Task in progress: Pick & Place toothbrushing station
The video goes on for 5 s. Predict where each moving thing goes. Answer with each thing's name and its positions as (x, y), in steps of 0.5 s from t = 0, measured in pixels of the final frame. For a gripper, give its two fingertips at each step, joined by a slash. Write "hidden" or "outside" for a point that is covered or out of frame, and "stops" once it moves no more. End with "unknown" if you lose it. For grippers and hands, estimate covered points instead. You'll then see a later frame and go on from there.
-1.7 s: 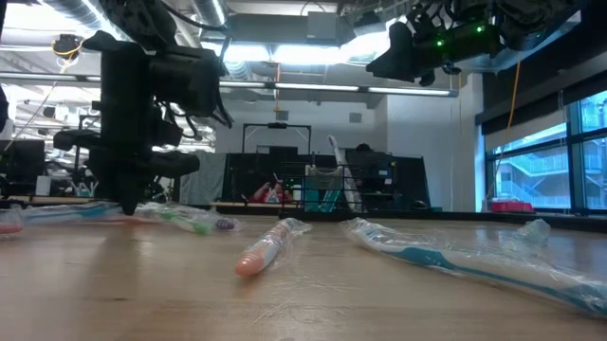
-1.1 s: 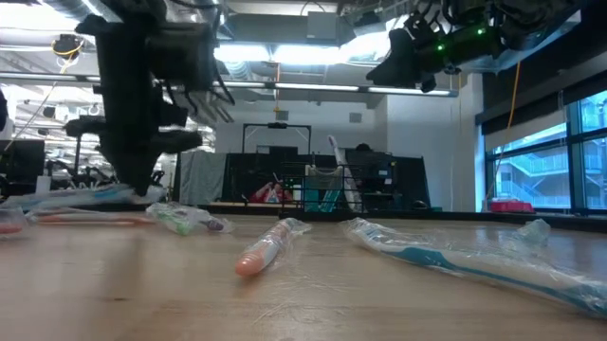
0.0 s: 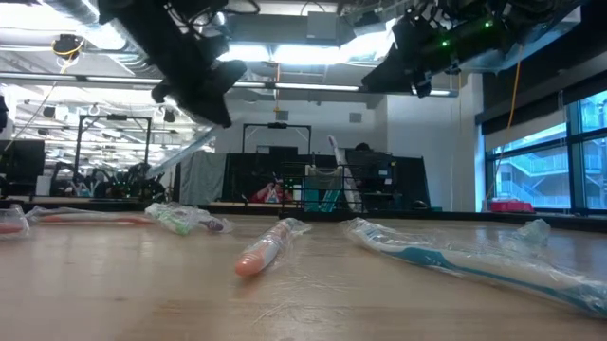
wrapped light blue toothbrush: (186, 151) (230, 127) (257, 112) (267, 111) (284, 114) (290, 115) (298, 134) (300, 150) (297, 164) stops
robot's left gripper: (227, 124)/(229, 124) (263, 97)/(264, 97) (271, 83)/(272, 83) (283, 83)/(283, 83) (292, 86)/(293, 85) (294, 82)/(295, 81) (305, 106)/(306, 105) (307, 122)/(308, 121) (305, 138)/(306, 138) (304, 143)/(305, 143) (303, 147)/(305, 147)

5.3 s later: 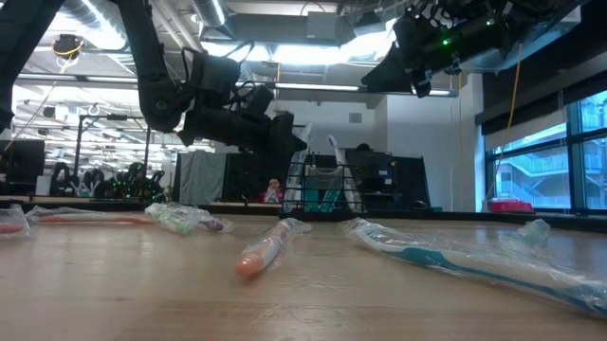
robot's left gripper: (301, 147)/(307, 146) (300, 128)/(308, 125) (288, 113)/(297, 111) (278, 105)/(284, 102) (274, 106)/(279, 103) stops
robot's right gripper: (362, 83)/(367, 90) (363, 85)/(368, 91) (367, 95)/(372, 100) (381, 112)/(382, 119) (425, 134)/(425, 146) (483, 138)/(490, 157) (557, 150)/(577, 167) outside outside outside outside

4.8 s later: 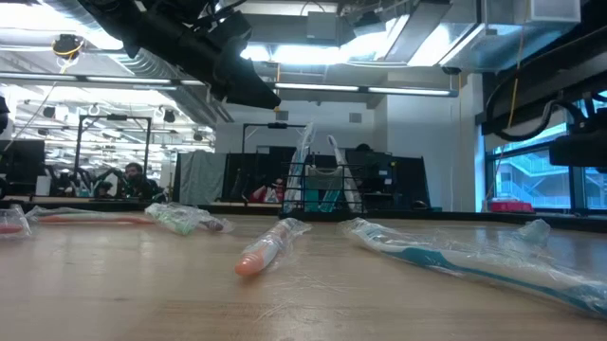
wrapped blue and white toothbrush: hidden (603, 218) (599, 219) (588, 227) (582, 229) (574, 222) (551, 196) (527, 170) (479, 149) (420, 132) (399, 119)
robot's right gripper: outside outside outside outside outside outside (562, 197)/(562, 197) (510, 157)/(510, 157) (467, 135)/(467, 135) (416, 122)/(416, 122) (394, 111)/(395, 111)

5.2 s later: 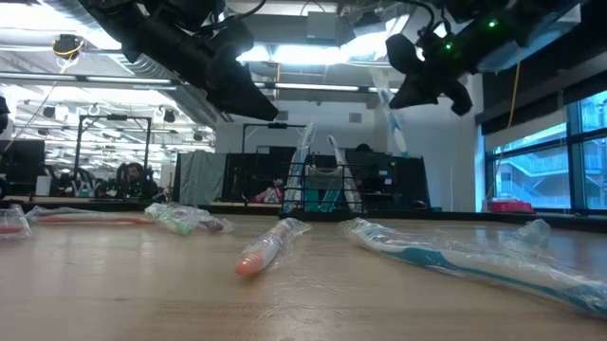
wrapped blue and white toothbrush: (391, 114) (378, 105) (361, 110) (350, 117) (343, 118) (340, 142) (345, 155) (351, 163) (353, 167) stops
robot's left gripper: (273, 118)/(276, 115) (273, 118)/(276, 115) (271, 121)/(274, 118) (271, 121)/(274, 118) (271, 121)/(274, 118) (268, 125)/(271, 122) stops
robot's right gripper: (390, 107)/(390, 107) (379, 99)/(379, 99) (361, 107)/(361, 107) (353, 119)/(353, 119) (345, 119)/(345, 119) (342, 139)/(342, 139) (343, 144)/(343, 144) (347, 147)/(347, 147) (350, 156)/(350, 156) (349, 158)/(353, 158) (343, 147)/(354, 150)

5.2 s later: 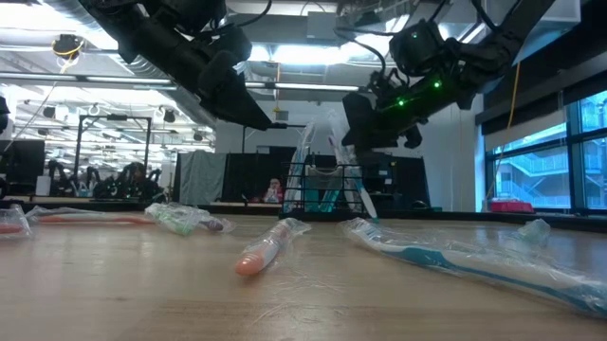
robot's left gripper: (266, 128)/(268, 125) (266, 128)/(268, 125) (266, 128)/(268, 125) (266, 128)/(268, 125) (266, 128)/(268, 125) (266, 128)/(268, 125) (266, 128)/(268, 125) (266, 128)/(268, 125) (266, 128)/(268, 125) (265, 130)/(267, 127) (285, 159)/(289, 162)
robot's right gripper: (344, 144)/(356, 147) (329, 135)/(344, 141) (332, 139)/(351, 144) (334, 154)/(353, 156) (339, 155)/(348, 157) (341, 155)/(346, 156) (340, 144)/(344, 145) (338, 129)/(342, 129) (339, 126)/(343, 127) (341, 120)/(344, 122) (347, 131)/(351, 133)

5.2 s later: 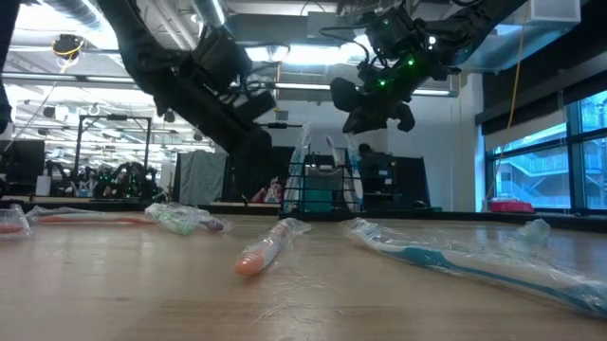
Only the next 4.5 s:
robot's left gripper: (283, 172)/(288, 176) (281, 182)/(286, 186) (279, 181)/(284, 185) (280, 181)/(285, 184) (286, 175)/(290, 176) (291, 164)/(294, 163) (292, 149)/(296, 147) (295, 145)/(298, 145) (321, 142)/(325, 140) (347, 161)/(352, 161)

